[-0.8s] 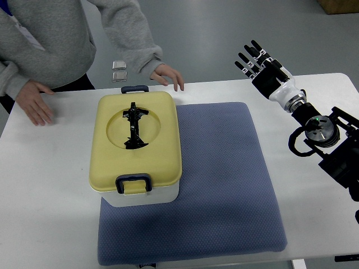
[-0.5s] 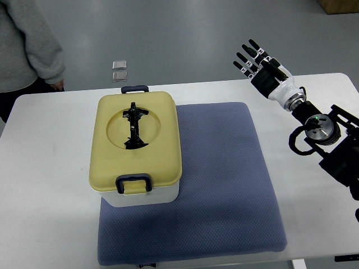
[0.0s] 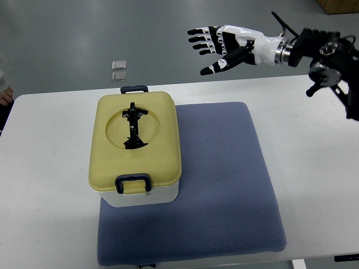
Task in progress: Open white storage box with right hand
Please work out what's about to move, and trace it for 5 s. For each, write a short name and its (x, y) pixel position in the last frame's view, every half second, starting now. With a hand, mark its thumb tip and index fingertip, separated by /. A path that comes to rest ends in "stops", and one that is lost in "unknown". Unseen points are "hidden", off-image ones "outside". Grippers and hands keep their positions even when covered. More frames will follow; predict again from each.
yellow lid with black handle: (136, 140) (136, 140) (136, 140) (136, 140) (136, 140) (135, 140) (130, 125) (162, 93) (249, 62) (274, 110) (238, 138)
black and white robot hand: (201, 73)/(200, 53) (167, 85)/(128, 44) (161, 110)/(120, 74) (153, 121)/(112, 86) (144, 123)/(104, 88) (137, 122)/(106, 97) (130, 100)/(114, 92) (163, 60)/(154, 58) (251, 31)/(242, 28) (280, 88)/(274, 89) (241, 118)/(237, 119)

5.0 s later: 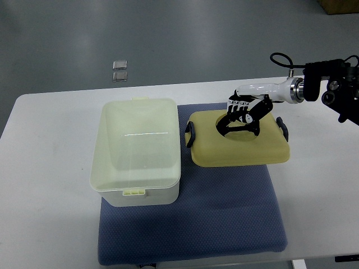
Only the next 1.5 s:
yellow lid with black handle: (237, 138) (222, 146) stops
black and white robot hand: (241, 118)/(237, 119) (219, 128)/(214, 128) (236, 136)/(217, 108) (244, 50)/(250, 34)

